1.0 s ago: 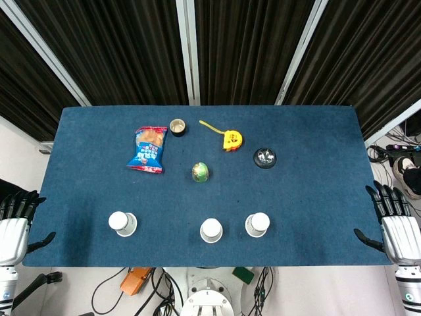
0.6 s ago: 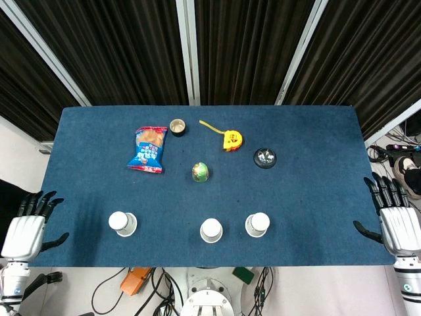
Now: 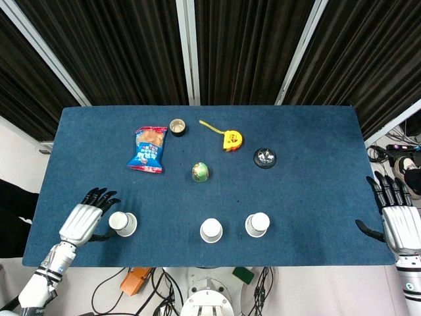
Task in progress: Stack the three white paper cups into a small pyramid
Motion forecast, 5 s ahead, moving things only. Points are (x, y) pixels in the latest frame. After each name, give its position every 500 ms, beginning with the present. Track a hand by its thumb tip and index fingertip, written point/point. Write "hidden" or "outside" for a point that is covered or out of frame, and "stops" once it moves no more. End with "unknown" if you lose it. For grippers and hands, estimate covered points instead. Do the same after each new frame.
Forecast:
white paper cup: (122, 223) (122, 223) (132, 221) (164, 222) (185, 229) (190, 229) stops
white paper cup: (257, 224) (257, 224) (257, 224) (257, 224) (257, 224) (257, 224) (257, 224) (257, 224) (257, 224) (252, 223) (233, 219)
left robot hand: (114, 232)/(120, 201) (117, 232)/(125, 206) (126, 229)/(132, 207) (158, 231)/(169, 209) (179, 237)/(194, 218) (185, 237)/(199, 217) (184, 237)/(202, 212) (150, 221)/(161, 189) (116, 213)/(118, 179) (111, 215)/(113, 180) (103, 218)/(104, 183)
right robot hand: (356, 221)/(367, 176) (357, 221)/(367, 177) (355, 222)/(366, 178) (356, 223)/(367, 179) (358, 224)/(369, 180) (358, 224)/(369, 180) (333, 229)/(333, 185) (300, 237)/(285, 196) (273, 232)/(255, 203) (263, 228)/(249, 208) (244, 225)/(229, 204)

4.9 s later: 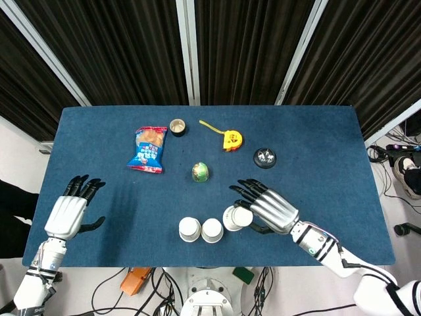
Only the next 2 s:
white paper cup: (237, 218) (213, 222) (197, 225) stops
right robot hand: (250, 224)/(235, 203) (222, 228)/(205, 209) (205, 230)/(186, 212) (207, 227)/(186, 207) (210, 225)/(182, 199)

